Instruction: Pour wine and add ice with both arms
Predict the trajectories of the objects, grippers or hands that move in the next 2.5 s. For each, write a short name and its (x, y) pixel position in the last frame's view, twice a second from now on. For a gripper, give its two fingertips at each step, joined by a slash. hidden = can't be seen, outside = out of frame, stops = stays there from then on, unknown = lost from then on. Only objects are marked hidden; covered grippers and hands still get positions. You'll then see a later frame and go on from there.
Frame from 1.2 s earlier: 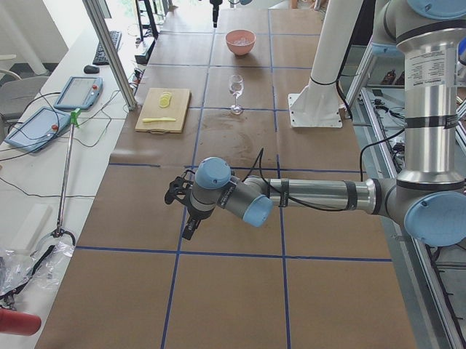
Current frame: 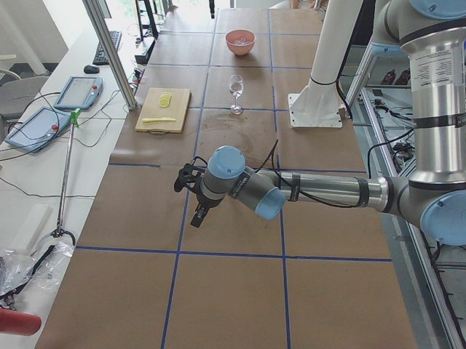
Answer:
robot's left gripper: (196, 222)/(207, 200) (197, 233)/(208, 211) (196, 238)/(206, 214) (199, 237)/(209, 213) (205, 250)/(216, 226) (207, 249)/(218, 224)

